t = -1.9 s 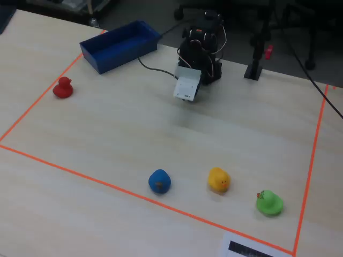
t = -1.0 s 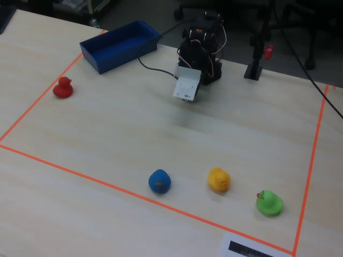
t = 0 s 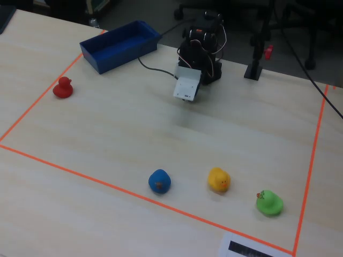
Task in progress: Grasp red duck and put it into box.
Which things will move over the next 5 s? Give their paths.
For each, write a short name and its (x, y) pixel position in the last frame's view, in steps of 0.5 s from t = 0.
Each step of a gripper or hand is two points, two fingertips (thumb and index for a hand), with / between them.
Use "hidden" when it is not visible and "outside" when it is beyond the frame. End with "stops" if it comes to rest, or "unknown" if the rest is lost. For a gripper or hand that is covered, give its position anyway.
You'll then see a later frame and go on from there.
human hand: outside outside outside outside outside outside outside outside (342, 101)/(336, 108) (341, 108)/(335, 116) (341, 112)/(340, 123)
gripper: (186, 102)/(187, 102) (186, 102)/(187, 102) (186, 102)/(186, 102) (181, 102)/(181, 102) (163, 92)/(163, 92) (105, 82)/(105, 82) (76, 71)/(78, 75) (63, 64)/(62, 70) (59, 69)/(57, 76) (52, 74)/(50, 82) (54, 76)/(51, 84)

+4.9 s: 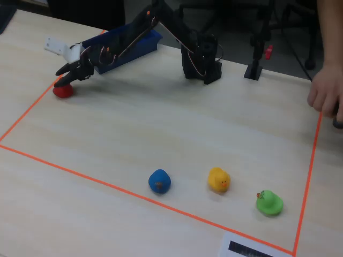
red rubber duck: (63, 88) (63, 88) (64, 86) (62, 80) (62, 57) (78, 28) (108, 23) (122, 36) (118, 35) (123, 40) (128, 46)
human hand: (341, 111)/(340, 122) (341, 115)/(339, 126) (342, 112)/(339, 120) (342, 101)/(339, 107) outside outside outside outside outside outside outside
gripper: (53, 76)/(51, 84) (55, 79)/(53, 87) (56, 80)/(56, 82) (58, 81)/(58, 83) (53, 60)/(53, 61) (73, 20)/(72, 21) (105, 20)/(104, 21) (119, 33)/(117, 34) (115, 31)/(114, 32) (114, 32)/(111, 34) (109, 28)/(104, 31)

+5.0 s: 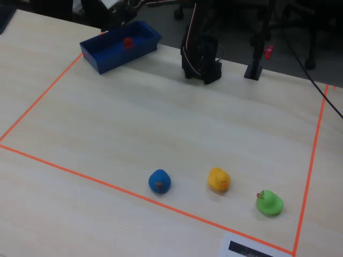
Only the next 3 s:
gripper: (109, 28)/(104, 31) (111, 52)/(111, 52) (184, 85)/(184, 85) (188, 99)/(188, 99) (187, 102)/(187, 102) stops

